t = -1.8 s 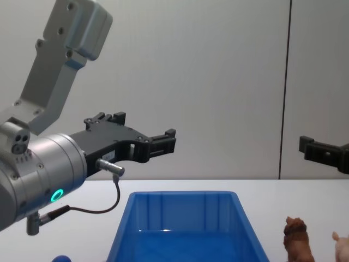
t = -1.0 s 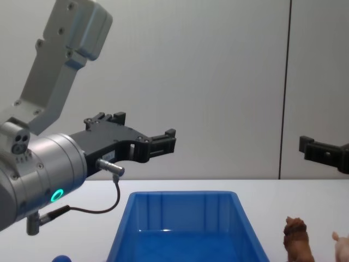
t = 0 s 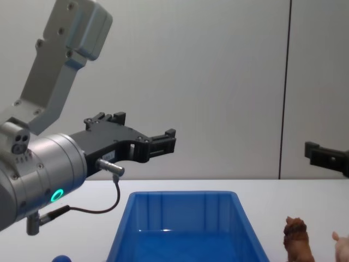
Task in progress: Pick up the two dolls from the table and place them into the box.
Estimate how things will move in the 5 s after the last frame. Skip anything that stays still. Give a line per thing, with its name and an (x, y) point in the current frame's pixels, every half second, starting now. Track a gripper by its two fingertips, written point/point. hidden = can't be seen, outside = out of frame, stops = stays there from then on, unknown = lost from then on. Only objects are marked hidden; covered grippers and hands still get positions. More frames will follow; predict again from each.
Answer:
pink pig figurine: (345, 252) (345, 252) (345, 252) (345, 252) (343, 247) (340, 233) (337, 220) (315, 218) (267, 235) (219, 252) (208, 255)
right gripper: (309, 150)/(348, 144) (329, 185)/(348, 177) (338, 218)/(348, 207) (332, 246)/(348, 233) (328, 257)/(348, 244) (328, 245)/(347, 235) (329, 234)/(346, 226) (308, 220)/(327, 214) (254, 204)/(281, 195) (200, 187)/(235, 176) (202, 184)/(245, 171)

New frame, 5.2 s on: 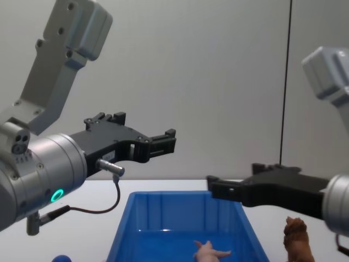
pink pig figurine: (208, 255) (208, 255) (208, 255) (208, 255) (208, 255) (208, 255) (208, 255) (207, 255) (204, 256) (201, 257) (193, 259)
brown lion figurine: (298, 243) (298, 243) (298, 243) (298, 243) (299, 244) (306, 243) (305, 221) (283, 202) (249, 213) (214, 223) (208, 244)
right gripper: (211, 184)/(257, 171) (253, 187)/(303, 174) (280, 216)/(333, 202) (285, 247)/(338, 233) (287, 261)/(329, 252) (302, 260)/(327, 256) (300, 237)/(322, 231) (277, 207)/(299, 202) (241, 194)/(264, 188) (204, 180)/(229, 174) (202, 181)/(244, 172)

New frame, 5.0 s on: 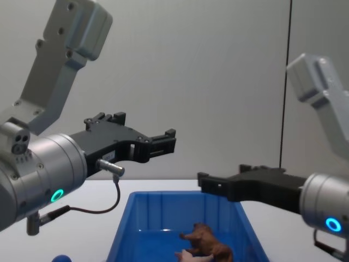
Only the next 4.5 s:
blue rounded toy: (62, 261) (62, 261) (62, 261) (62, 261) (62, 261) (61, 261) (61, 261) (65, 255) (82, 223) (100, 191)
left gripper: (121, 118)/(171, 138) (121, 118)/(171, 138) (98, 137)/(149, 154) (76, 155)/(127, 171) (57, 176)/(108, 189) (55, 206)/(100, 215) (52, 236)/(91, 241) (54, 253)/(87, 255) (72, 218)/(100, 221) (89, 183)/(112, 187)
right gripper: (202, 181)/(244, 172) (249, 177)/(299, 168) (266, 177)/(317, 169) (282, 177)/(334, 169) (295, 177)/(348, 169) stops

